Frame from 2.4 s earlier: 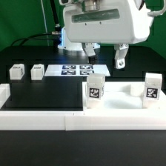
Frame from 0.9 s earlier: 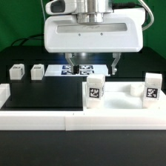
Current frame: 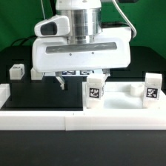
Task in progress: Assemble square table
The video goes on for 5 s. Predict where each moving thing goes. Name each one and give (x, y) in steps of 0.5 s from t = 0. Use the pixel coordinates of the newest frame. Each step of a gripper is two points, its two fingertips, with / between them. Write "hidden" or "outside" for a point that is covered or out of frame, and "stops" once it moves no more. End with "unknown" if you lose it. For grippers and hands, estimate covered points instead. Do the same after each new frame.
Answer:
white square tabletop: (124, 101) (124, 101) (124, 101) (119, 101) (116, 101) (111, 99) (100, 94) (98, 93) (95, 91) (92, 90) (83, 90)
white table leg with tags: (95, 90) (95, 90) (95, 90) (90, 90) (87, 90) (86, 89) (86, 85) (96, 84) (106, 82) (114, 80) (107, 79)
white table leg with tags: (153, 90) (153, 90) (153, 90) (147, 90) (144, 90) (140, 87) (132, 80) (129, 76) (125, 72) (120, 68) (109, 67)
gripper: (68, 89)/(97, 87) (65, 96)/(94, 94) (64, 101)/(88, 101) (74, 101)/(78, 101) (75, 101)/(77, 101) (73, 99)/(76, 99) (66, 98)/(68, 98) (77, 100)/(79, 99) (76, 100)/(77, 99) (87, 101)/(88, 101) (82, 101)/(82, 100)

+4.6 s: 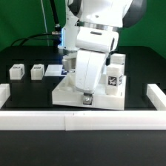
white square tabletop: (91, 90) (81, 90) (74, 92) (74, 94) (75, 95) (76, 95) (89, 95) (100, 95) (105, 94) (111, 94) (108, 99)
white table leg with tags: (115, 79) (105, 79) (101, 79) (107, 78) (110, 77) (110, 76) (114, 75) (120, 74) (127, 75) (137, 76) (131, 73)
white table leg with tags: (117, 67) (107, 67) (93, 67) (80, 67) (73, 67) (69, 67) (70, 66) (75, 65) (83, 64) (93, 62) (86, 72)
gripper: (87, 101)/(88, 101) (81, 101)/(81, 99) (80, 102)/(80, 101) (103, 103)/(101, 102) (99, 104)/(96, 103) (117, 101)/(114, 100) (118, 100)/(115, 99) (134, 98)/(132, 97) (137, 98)/(135, 98) (146, 100)/(143, 99) (144, 101)/(133, 97)

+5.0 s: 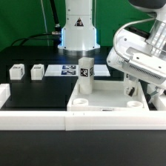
white square tabletop: (108, 99) (107, 98) (106, 98) (104, 98) stops
gripper: (144, 101)/(133, 97) (143, 103)/(117, 90) (143, 103)/(116, 91) (139, 81)/(112, 67) (89, 53)/(65, 37) (77, 56)/(59, 42) (50, 51)/(48, 41) (20, 54)/(32, 45) (11, 59)/(33, 57) (13, 62)/(39, 64) (17, 59)/(41, 61)

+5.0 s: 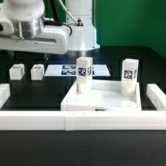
white table leg with tags: (38, 72) (38, 72) (38, 72) (38, 72) (38, 72) (39, 72) (35, 63) (29, 46) (37, 41) (60, 28) (71, 36)
gripper: (17, 59)/(41, 61) (23, 61)/(46, 62) (24, 62)/(46, 63) (27, 68)/(48, 69) (31, 70)/(45, 71) (33, 70)/(43, 71) (28, 57)/(38, 57) (21, 48)/(32, 48) (30, 41)/(42, 42) (53, 26)/(67, 28) (54, 30)/(69, 32)

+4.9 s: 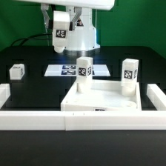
white table leg with tags: (130, 74) (130, 74) (130, 74) (130, 74) (130, 74) (128, 73) (126, 73) (125, 72) stops
white table leg with tags: (85, 71) (85, 71) (85, 71) (85, 71) (84, 71) (82, 71) (81, 72) (79, 72) stops
white table leg with tags: (61, 31) (113, 53) (128, 59) (127, 71) (130, 82) (135, 85) (134, 86) stops
gripper: (53, 29)/(67, 30) (107, 51)/(122, 51) (119, 55)/(134, 55) (119, 69)/(133, 70) (121, 77)/(135, 78) (127, 83)/(141, 83) (127, 84)/(141, 85) (119, 84)/(149, 86) (119, 84)/(149, 86) (109, 63)/(142, 64) (115, 70)/(148, 68)

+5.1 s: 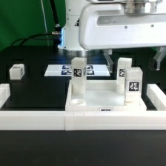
white square tabletop: (104, 98) (104, 98) (104, 98) (105, 98) (110, 99) (117, 100) (124, 101) stops
white table leg with tags: (124, 72) (124, 72) (124, 72) (124, 72) (128, 73) (134, 73) (140, 74) stops
white table leg with tags: (79, 72) (79, 72) (79, 72) (78, 72) (83, 73) (88, 73) (94, 74) stops
white table leg with tags: (134, 87) (134, 87) (134, 87) (135, 87) (141, 88) (147, 89) (154, 90) stops
gripper: (118, 72)/(151, 70) (117, 74)/(150, 72) (120, 78)/(153, 76) (129, 77)/(144, 77) (137, 79)/(151, 81) (144, 78)/(151, 82) (147, 77)/outside (143, 79)/outside (136, 82)/outside (145, 81)/(162, 82) (145, 81)/(159, 84)

